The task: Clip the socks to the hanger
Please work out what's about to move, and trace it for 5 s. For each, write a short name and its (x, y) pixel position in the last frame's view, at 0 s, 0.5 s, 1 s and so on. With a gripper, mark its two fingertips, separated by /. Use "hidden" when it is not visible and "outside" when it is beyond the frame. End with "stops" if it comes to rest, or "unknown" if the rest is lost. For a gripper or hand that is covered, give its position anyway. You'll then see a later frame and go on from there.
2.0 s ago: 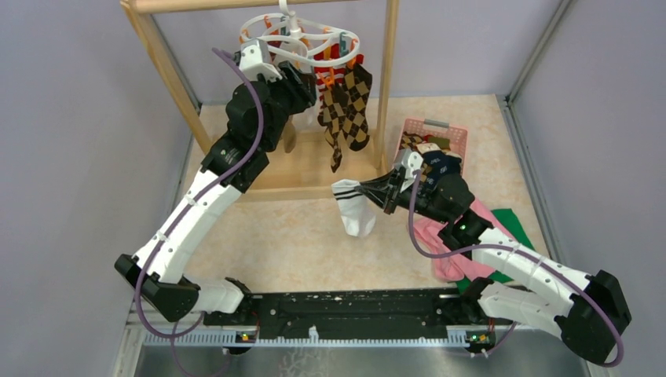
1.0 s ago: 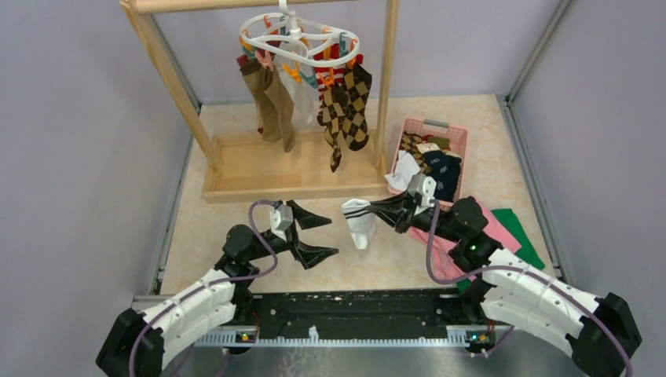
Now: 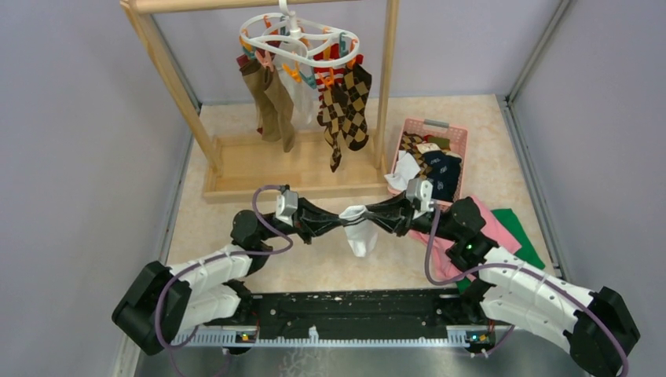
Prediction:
white sock with black stripes: (359, 230) (343, 246) (338, 247) (338, 252) (338, 256) (338, 255) (337, 253) (345, 245) (354, 236) (363, 227) (368, 222)
robot's left gripper: (347, 220)/(347, 220) (336, 235)/(336, 235) (336, 221)/(336, 221) (331, 243)/(331, 243) (331, 242)/(331, 242) (331, 242)/(331, 242) (332, 235)/(332, 235) (338, 212)/(335, 219) (330, 197)/(327, 208) (361, 163)/(354, 180) (409, 171)/(386, 207)
robot's right gripper: (361, 212)/(363, 207) (365, 250)/(366, 218) (357, 255)/(355, 233) (352, 251)/(351, 233) (347, 260)/(344, 243) (345, 256)/(343, 246) (345, 251)/(345, 250) (347, 247)/(347, 245) (366, 221)/(366, 219) (373, 207)/(373, 206) (376, 203)/(377, 202)

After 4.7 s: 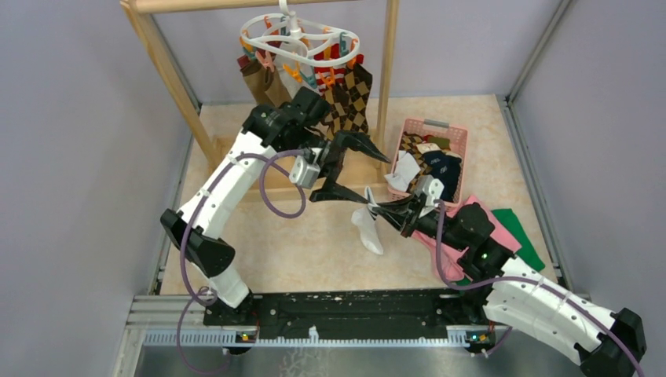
robot's left gripper: (387, 163)/(368, 200) (418, 163)/(400, 204) (324, 113)/(348, 149) (299, 101)/(331, 110) (281, 91)/(300, 90) (297, 84)/(316, 79) (299, 82)/(321, 76) (289, 78)/(302, 74) (301, 79)/(319, 73) (303, 74)/(321, 69) (305, 69)/(323, 64)

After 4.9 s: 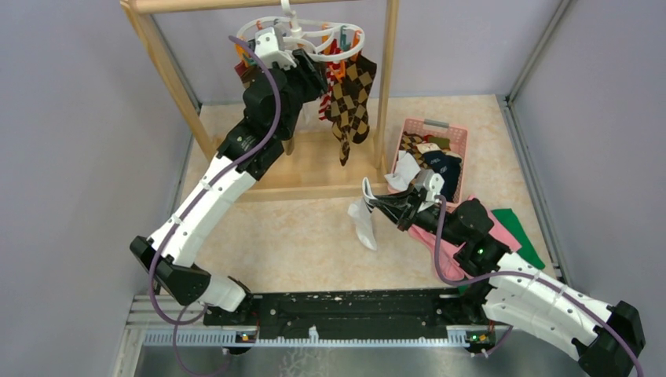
white sock with black stripes: (363, 217) (363, 217) (363, 217) (363, 217) (363, 217) (347, 198) (327, 174) (315, 153) (315, 142) (317, 138) (315, 133)
robot's right gripper: (371, 197)/(371, 196) (371, 197)/(372, 196) (371, 197)/(372, 196) (371, 197)/(372, 196) (372, 197)/(372, 196) (360, 188)/(361, 187) (330, 146)/(330, 145) (312, 124)/(312, 123) (317, 105)/(317, 104) (320, 100)/(321, 99) (318, 90)/(319, 90)

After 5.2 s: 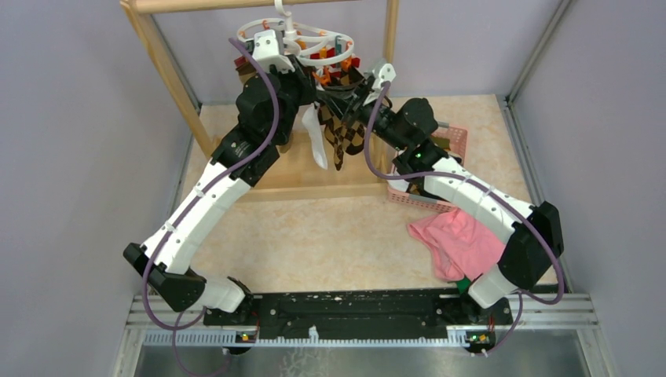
robot's left gripper: (305, 68)/(311, 67) (305, 69)/(311, 68) (304, 69)/(310, 68) (305, 69)/(311, 68) (305, 70)/(311, 69) (306, 71)/(312, 70) (306, 71)/(312, 70) (307, 73)/(313, 72) (304, 74)/(317, 72) (295, 79)/(321, 75) (282, 109)/(314, 113)
robot's right gripper: (318, 90)/(318, 89) (317, 87)/(318, 86) (316, 99)/(317, 98) (313, 99)/(314, 98) (313, 97)/(313, 97) (313, 94)/(314, 93) (314, 93)/(315, 92) (315, 90)/(316, 89) (315, 89)/(316, 88) (316, 89)/(317, 87) (322, 118)/(339, 98)

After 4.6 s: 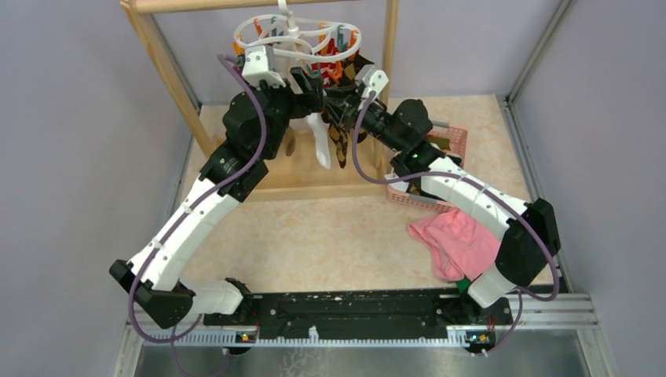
white sock with black stripes: (319, 134) (328, 121) stops
white sock with black stripes: (403, 171) (403, 171) (403, 171) (403, 171) (403, 171) (403, 171) (403, 172) (406, 174) (410, 176) (395, 187) (378, 199)
robot's left gripper: (289, 82)/(320, 78) (285, 124)/(315, 133) (314, 206)/(333, 221) (323, 210)/(339, 223) (321, 214)/(337, 227) (322, 214)/(337, 228) (323, 216)/(338, 229) (325, 217)/(339, 231) (339, 223)/(347, 242) (346, 221)/(352, 237) (348, 234)/(350, 221)
robot's right gripper: (316, 96)/(321, 90) (332, 129)/(351, 106) (377, 178)/(402, 160) (387, 183)/(409, 178) (390, 187)/(400, 186) (399, 178)/(402, 178) (395, 186)/(399, 185) (407, 177)/(408, 177) (419, 172)/(420, 171) (406, 179)/(407, 178) (385, 190)/(385, 189)

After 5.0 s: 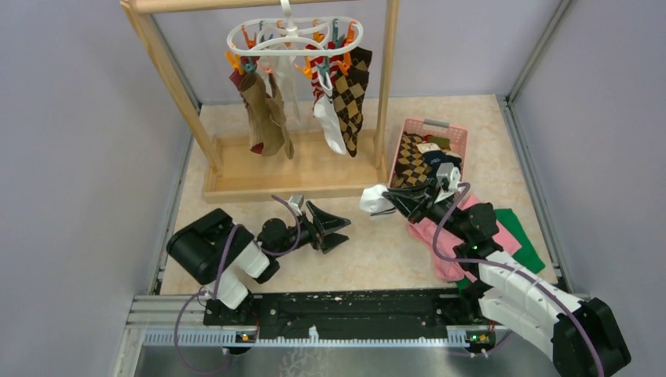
white sock with black stripes: (377, 200) (366, 207) (356, 214) (350, 218) (345, 220) (345, 233) (346, 246) (346, 252) (347, 257) stops
robot's left gripper: (348, 236)/(350, 221) (359, 236)/(357, 213) (366, 225)/(362, 202) (363, 209)/(363, 209) (350, 199)/(350, 199) (347, 222)/(347, 222) (347, 238)/(347, 238) (346, 246)/(346, 246) (346, 251)/(346, 251) stops
robot's right gripper: (383, 191)/(384, 189) (372, 196)/(372, 195) (363, 205)/(364, 204) (365, 211)/(365, 210) (371, 231)/(378, 209) (368, 235)/(375, 213) (357, 263)/(357, 236) (359, 252)/(362, 233) (356, 256)/(357, 241) (354, 255)/(354, 244) (352, 251)/(352, 250)

